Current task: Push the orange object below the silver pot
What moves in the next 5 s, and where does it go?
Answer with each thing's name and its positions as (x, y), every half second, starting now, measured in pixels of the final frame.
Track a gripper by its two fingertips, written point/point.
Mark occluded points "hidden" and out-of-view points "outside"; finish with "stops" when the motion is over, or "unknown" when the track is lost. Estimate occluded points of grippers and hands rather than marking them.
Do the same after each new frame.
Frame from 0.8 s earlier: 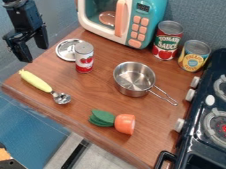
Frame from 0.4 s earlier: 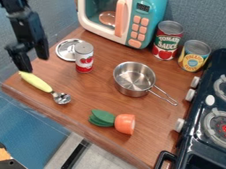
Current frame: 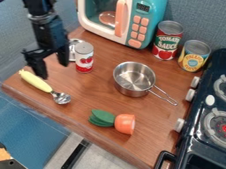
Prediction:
toy carrot with green leaves: (113, 121) (113, 121) (115, 120) (118, 117) (120, 120) (123, 119) (116, 121) (108, 109) (104, 96) (101, 84) (99, 77)
black robot gripper: (44, 78)/(65, 65) (84, 106)/(107, 92) (105, 123)/(125, 109) (110, 129)/(128, 114) (113, 131)/(129, 117) (117, 128)/(128, 118) (112, 125)/(118, 119) (103, 112)/(110, 106) (100, 99)/(107, 93) (97, 87)/(104, 81) (95, 79)/(102, 73)

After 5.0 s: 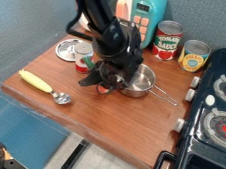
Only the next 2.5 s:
toy carrot with green leaves: (99, 77) (100, 80) (102, 103) (103, 102) stops
black robot gripper: (95, 79)/(102, 73) (96, 83)/(103, 77) (97, 106)/(105, 99) (94, 108)/(110, 95) (85, 93)/(107, 80) (76, 74)/(102, 62)

